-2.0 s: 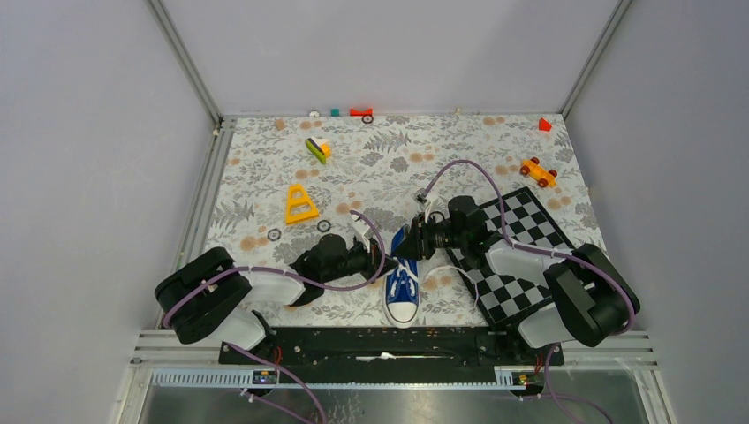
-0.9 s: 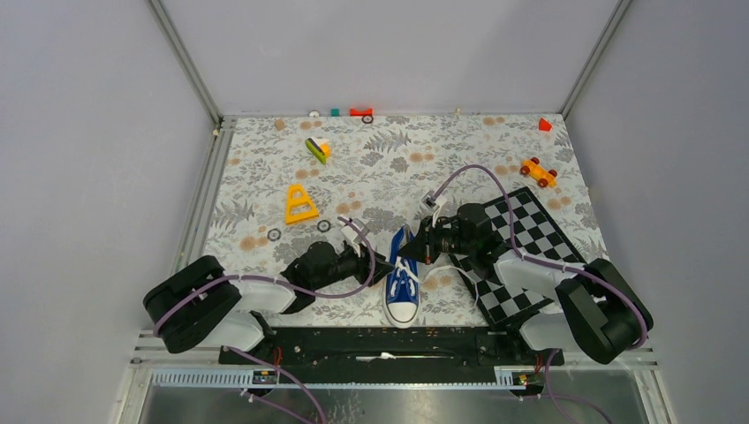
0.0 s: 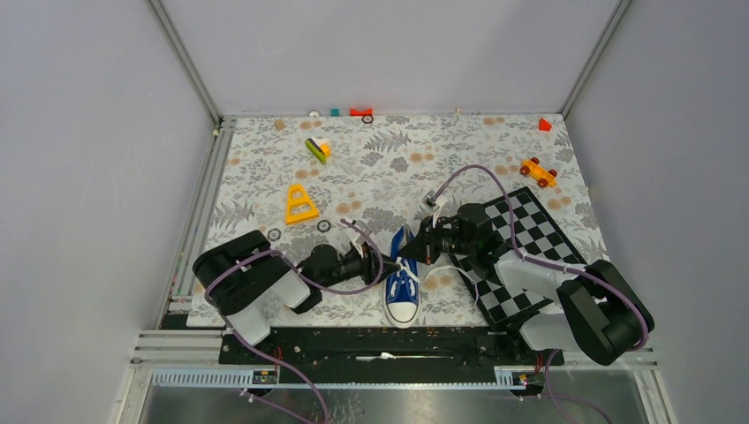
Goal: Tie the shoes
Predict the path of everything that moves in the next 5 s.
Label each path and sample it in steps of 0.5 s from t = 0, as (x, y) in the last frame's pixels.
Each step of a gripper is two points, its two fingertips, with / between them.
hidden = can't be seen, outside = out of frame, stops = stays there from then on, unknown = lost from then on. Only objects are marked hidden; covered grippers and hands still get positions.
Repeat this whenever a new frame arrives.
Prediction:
white shoelace: (421, 278) (421, 278) (421, 278) (421, 278) (421, 278) (421, 278) (421, 278) (421, 277) (419, 276) (415, 272) (408, 269)
robot's right gripper: (398, 252)/(398, 252) (398, 252)/(398, 252) (398, 252)/(398, 252) (401, 251)/(409, 244) (455, 252)/(469, 252) (457, 266)/(477, 267) (453, 264)/(466, 264) (450, 268)/(465, 268) (459, 266)/(459, 266) (443, 261)/(443, 261) (415, 236)/(415, 236)

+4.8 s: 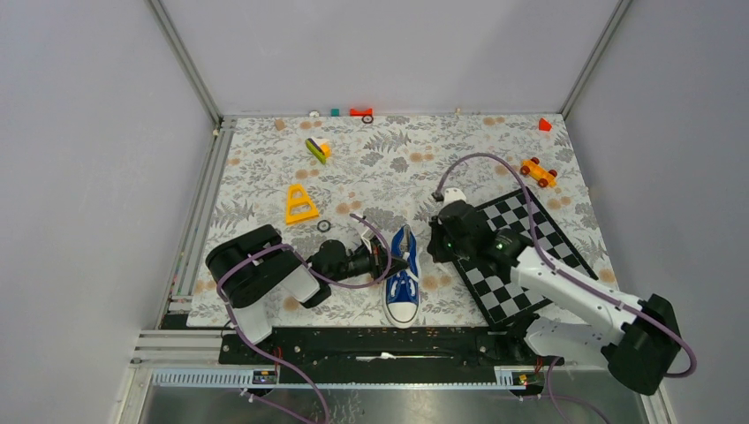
robot's right gripper: (429, 248)/(429, 248) (404, 235)/(404, 235) (398, 238)/(398, 238) (410, 255)/(410, 255) (418, 275)/(418, 275) (420, 287)/(420, 287) (421, 295)/(421, 295) (416, 300)/(416, 300) (420, 305)/(420, 305) (420, 306)/(420, 306) (416, 292)/(426, 287)

